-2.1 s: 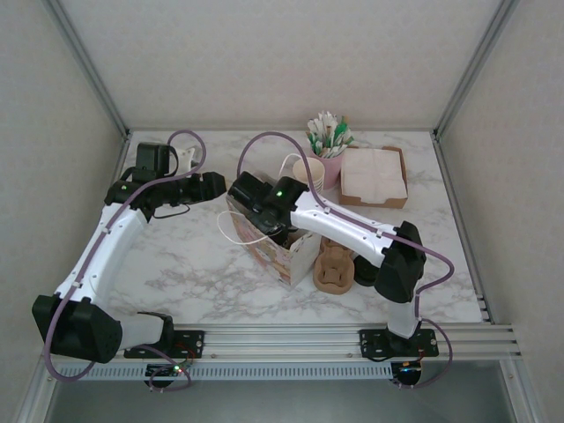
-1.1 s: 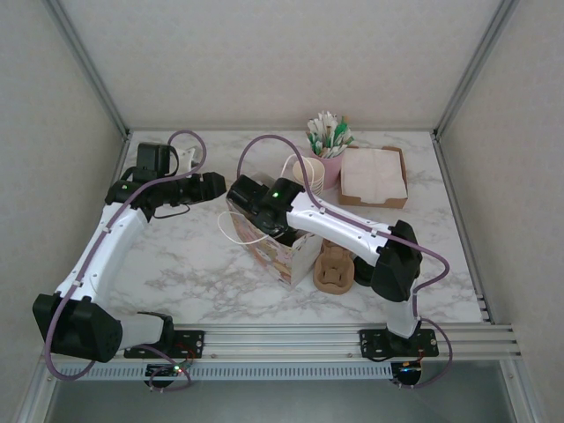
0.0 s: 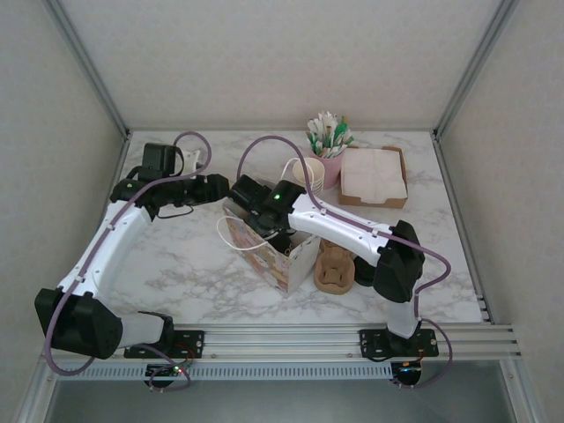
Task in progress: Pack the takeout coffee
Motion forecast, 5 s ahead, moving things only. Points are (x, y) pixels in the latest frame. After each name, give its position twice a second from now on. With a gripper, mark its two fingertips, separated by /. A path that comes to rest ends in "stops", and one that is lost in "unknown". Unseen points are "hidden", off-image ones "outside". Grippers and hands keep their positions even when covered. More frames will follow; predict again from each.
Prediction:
black lidded coffee cup: (277, 238) (274, 241) (273, 243) (272, 244) (272, 244) (272, 245) (266, 249) (264, 245) (259, 241) stops
right gripper: (264, 238)/(285, 226) (260, 237)/(283, 228) (259, 238)/(282, 229) (258, 239)/(282, 231) (258, 239)/(282, 231) (257, 240)/(281, 232) (249, 244)/(277, 235) (247, 241)/(274, 231) (242, 235)/(269, 225) stops

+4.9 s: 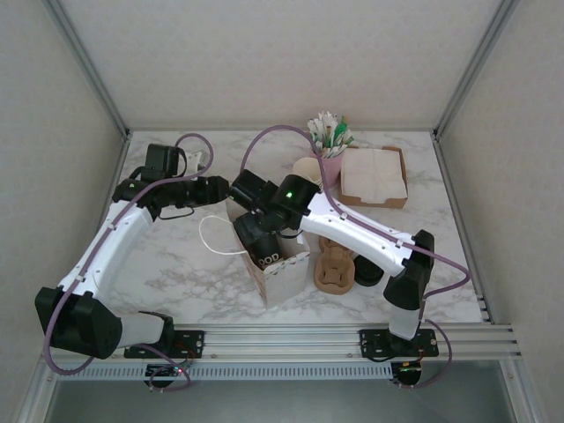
white wrapped straw: (323, 141) (323, 141) (323, 141) (323, 141) (323, 141) (323, 141) (321, 118) (300, 174) (280, 237) (263, 238) (263, 238)
right gripper: (241, 235)/(270, 224) (241, 234)/(272, 222) (261, 188)/(280, 186) (298, 155)/(311, 152) (319, 129)/(329, 126) (323, 130)/(325, 129) (330, 109)/(333, 108) (329, 159)/(331, 158) (275, 207)/(279, 206) (342, 126)/(352, 123) (355, 150)/(371, 153)

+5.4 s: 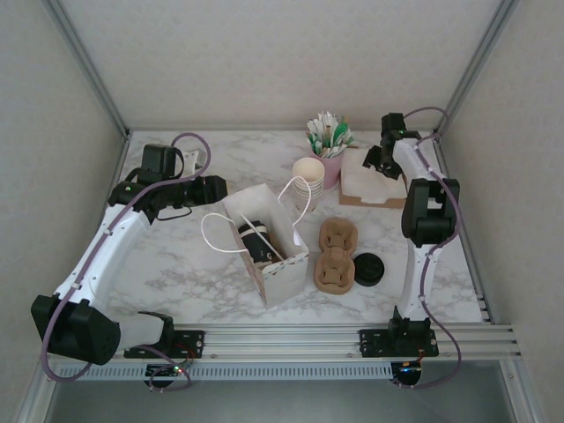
white paper napkin: (373, 174) (375, 166) (362, 130) (271, 137) (243, 159) (241, 194) (245, 216) (266, 233) (268, 240) (264, 233) (263, 231)
left gripper: (233, 189)/(233, 193) (233, 189)/(233, 193) (233, 189)/(233, 193) (233, 189)/(233, 193) (233, 189)/(233, 193) (233, 189)/(233, 193) (232, 189)/(232, 193) (232, 189)/(232, 193) (232, 189)/(232, 193) (227, 185)/(227, 197) (185, 185)/(200, 189)
right gripper: (365, 168)/(386, 178) (371, 167)/(376, 169) (362, 136)/(366, 137) (289, 157)/(294, 155) (252, 198)/(257, 196) (253, 233)/(258, 230) (254, 240)/(259, 238) (262, 243)/(266, 241) (257, 248)/(267, 244) (257, 217)/(282, 208) (319, 193)/(359, 194)

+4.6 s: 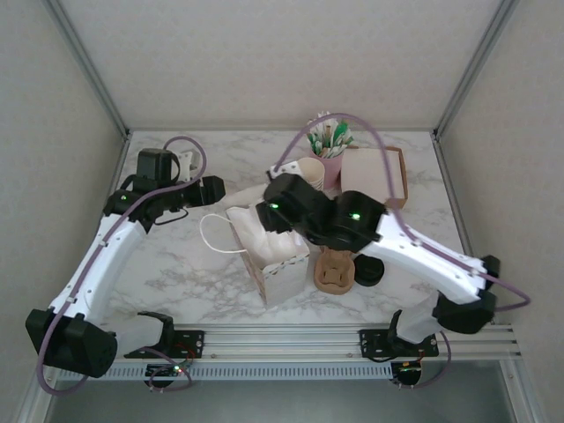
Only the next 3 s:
left gripper: (226, 183)/(226, 198) (174, 186)/(194, 186) (135, 200)/(172, 185) (128, 219)/(173, 197) (138, 217)/(183, 202) (141, 214)/(183, 201) (144, 211)/(184, 200)
right gripper: (258, 210)/(285, 200) (334, 189)/(377, 192) (376, 185)/(428, 194) (370, 198)/(419, 204) (368, 200)/(416, 205) stops

